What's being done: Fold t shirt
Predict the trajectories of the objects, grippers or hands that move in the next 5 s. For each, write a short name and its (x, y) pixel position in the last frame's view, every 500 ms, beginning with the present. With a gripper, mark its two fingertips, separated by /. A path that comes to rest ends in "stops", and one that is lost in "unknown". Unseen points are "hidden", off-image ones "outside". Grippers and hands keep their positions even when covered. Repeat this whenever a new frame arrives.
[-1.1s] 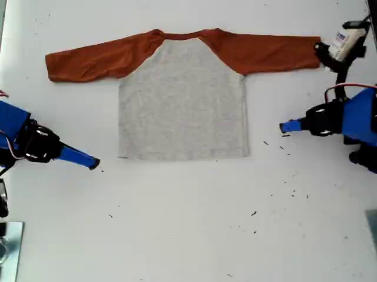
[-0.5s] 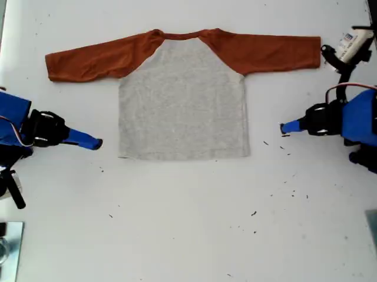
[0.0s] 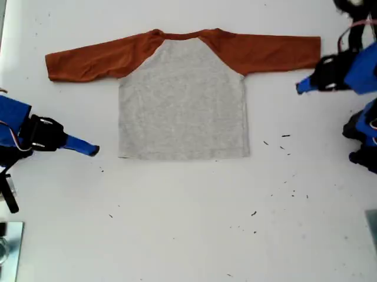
gray shirt with rust sleeves: (183, 90) (183, 90) (187, 88) (191, 86) (187, 88) (181, 91) stops
robot's left gripper: (94, 154)/(94, 154) (95, 153)/(95, 153) (95, 152)/(95, 152) (95, 152)/(95, 152) (95, 151)/(95, 151) (96, 150)/(96, 150) (90, 146)/(90, 146) (91, 118)/(92, 117) (59, 53)/(80, 32) (67, 71)/(81, 56) (75, 46)/(76, 46)
robot's right gripper: (304, 88)/(301, 88) (345, 6)/(319, 7) (323, 42)/(309, 43) (314, 24)/(311, 24) (204, 87)/(193, 93) (285, 83)/(280, 84) (294, 115)/(292, 115) stops

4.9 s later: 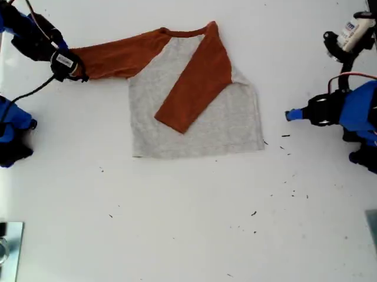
gray shirt with rust sleeves: (178, 92) (184, 94) (193, 99) (193, 99) (193, 99) (193, 99) (193, 99) (193, 111) (186, 129) (180, 94) (178, 83)
robot's left gripper: (69, 59)/(71, 58) (153, 52)/(154, 51) (165, 66)/(174, 64) (96, 117)/(96, 117) (110, 122)/(117, 121) (126, 135)/(147, 136) (138, 147)/(149, 148) (147, 155)/(148, 155) (141, 183)/(141, 183) (91, 60)/(104, 47) (102, 121)/(107, 116)
robot's right gripper: (292, 115)/(290, 116) (293, 116)/(291, 116) (293, 116)/(291, 116) (293, 116)/(291, 116) (293, 111)/(288, 111) (267, 114)/(247, 119) (261, 128)/(253, 131) (256, 132)/(254, 133) (245, 135)/(243, 136) (270, 14)/(253, 7) (286, 103)/(269, 102)

